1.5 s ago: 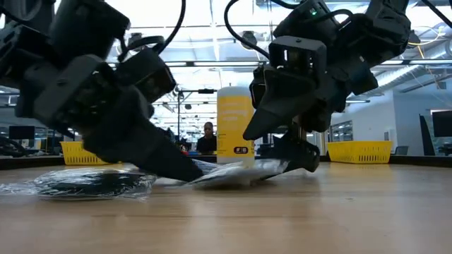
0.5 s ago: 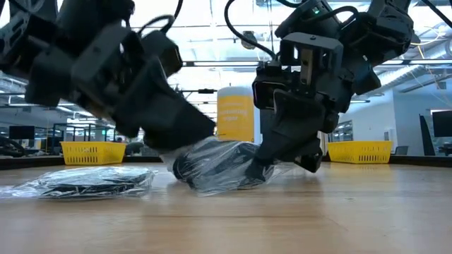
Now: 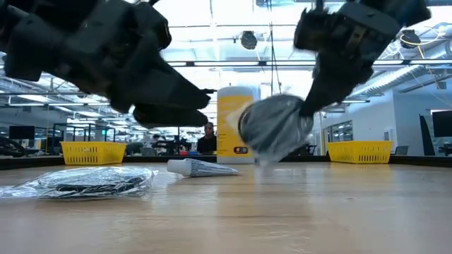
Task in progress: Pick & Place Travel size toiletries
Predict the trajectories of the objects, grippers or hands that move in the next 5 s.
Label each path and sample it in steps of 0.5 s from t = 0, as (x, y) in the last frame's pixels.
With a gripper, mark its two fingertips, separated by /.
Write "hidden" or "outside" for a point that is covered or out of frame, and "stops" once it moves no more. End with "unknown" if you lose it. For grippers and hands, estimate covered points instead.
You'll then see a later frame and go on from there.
round black brush in clear plastic wrap: (274, 128) (272, 109) (270, 91) (268, 100) (272, 94) (282, 61) (294, 71) (311, 92) hidden hidden hidden
robot's left gripper: (210, 120)/(211, 102) (250, 89)/(259, 78) (258, 90)/(260, 90) (255, 96)/(253, 101) (256, 90)/(253, 95) (268, 62)/(266, 70) (270, 57)/(268, 65) (258, 61)/(250, 90) (253, 75)/(256, 87) (257, 84)/(259, 91) (256, 87)/(258, 94)
robot's right gripper: (300, 121)/(300, 121) (302, 102)/(302, 102) (296, 94)/(295, 94) (346, 65)/(331, 85) (324, 86)/(321, 120) (303, 41)/(292, 84) (287, 65)/(285, 73) (381, 74)/(380, 79) outside outside outside

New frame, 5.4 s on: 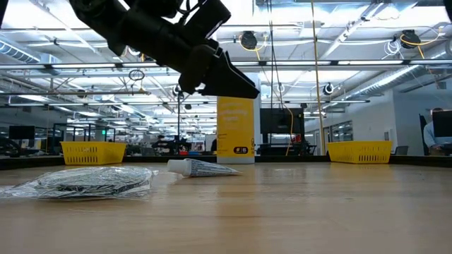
robot's left gripper: (255, 87)/(258, 94) (257, 84)/(259, 91) (257, 83)/(259, 90) (258, 82)/(259, 89) (255, 82)/(258, 89) (193, 90)/(199, 90) (105, 122)/(108, 119) (125, 131)/(122, 117) (179, 149)/(186, 143) (201, 174)/(210, 173) (183, 170)/(184, 171)
robot's right gripper: outside outside outside outside (413, 48)/(401, 76) (310, 59)/(307, 71) (244, 107)/(251, 113) (222, 123)/(232, 127) (220, 123)/(230, 127) (218, 126)/(225, 130) (220, 121)/(220, 128)

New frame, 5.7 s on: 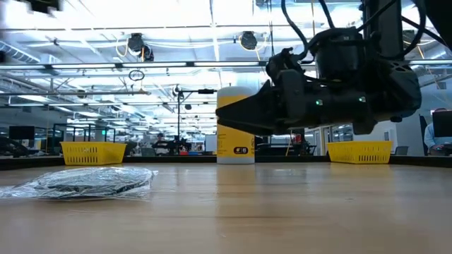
round black brush in clear plastic wrap: (87, 183) (87, 183) (87, 183) (87, 183) (87, 183) (87, 183) (101, 177) (115, 171) (129, 165) (141, 149) (165, 147)
robot's left gripper: outside outside outside outside outside outside outside (53, 144)/(31, 140) (89, 198)/(84, 198) (138, 180)/(136, 180) (165, 161)/(163, 161)
robot's right gripper: (217, 119)/(218, 125) (198, 110)/(202, 117) (192, 109)/(197, 117) (192, 109)/(197, 117) (192, 109)/(197, 117) (192, 109)/(197, 116) (192, 109)/(197, 116) (169, 122)/(173, 143) (165, 135)/(175, 172) (162, 116)/(170, 158) (163, 121)/(165, 153)

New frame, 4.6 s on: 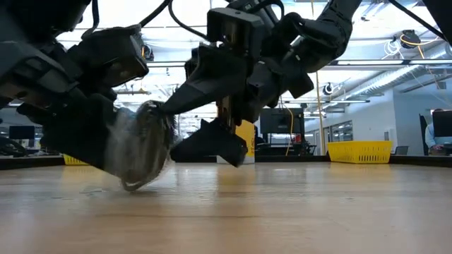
round black brush in clear plastic wrap: (143, 146) (171, 147) (170, 167) (173, 175) (196, 174) (223, 168) (254, 145) hidden hidden hidden hidden
robot's left gripper: (143, 178)/(141, 178) (170, 159)/(169, 159) (143, 182)/(143, 183) (93, 185)/(92, 185) (153, 184)/(152, 184) (190, 183)/(190, 183) (189, 148)/(187, 146) (222, 100)/(221, 99) (241, 84)/(241, 84) stops
robot's right gripper: (163, 114)/(169, 156) (163, 121)/(166, 154) (162, 120)/(167, 151) (197, 127)/(204, 150) (237, 144)/(247, 180) (225, 153)/(234, 175) (239, 153)/(239, 155) outside outside outside outside

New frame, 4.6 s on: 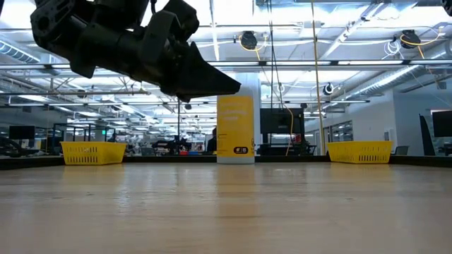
robot's left gripper: (240, 87)/(240, 87) (241, 86)/(241, 86) (241, 85)/(241, 84) (241, 84)/(241, 83) (241, 84)/(241, 83) (241, 84)/(241, 83) (239, 64)/(239, 62) (232, 54)/(232, 53) (233, 72)/(233, 71) (229, 88)/(230, 87) (183, 86)/(183, 85)
robot's right gripper: outside outside outside outside outside outside outside (322, 62)/(322, 62) (338, 72)/(338, 72) (361, 78)/(361, 78) (369, 83)/(369, 83)

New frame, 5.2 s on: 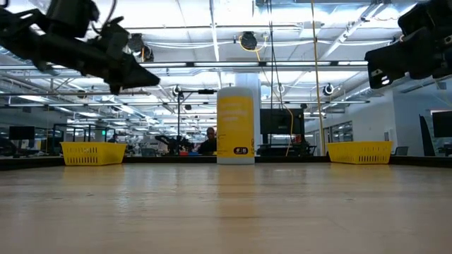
robot's left gripper: (163, 83)/(163, 82) (133, 79)/(133, 78) (119, 82)/(119, 81) (118, 83)/(118, 81) (111, 69)/(110, 68) (110, 64)/(108, 63) (117, 73)/(117, 72) stops
robot's right gripper: (369, 86)/(369, 86) (366, 68)/(366, 68) (366, 67)/(366, 67) (366, 67)/(366, 67) (366, 68)/(366, 68) (366, 68)/(366, 68) (366, 68)/(366, 68) (363, 82)/(363, 82) (362, 80)/(362, 80) (362, 75)/(362, 75) (361, 74)/(361, 74)

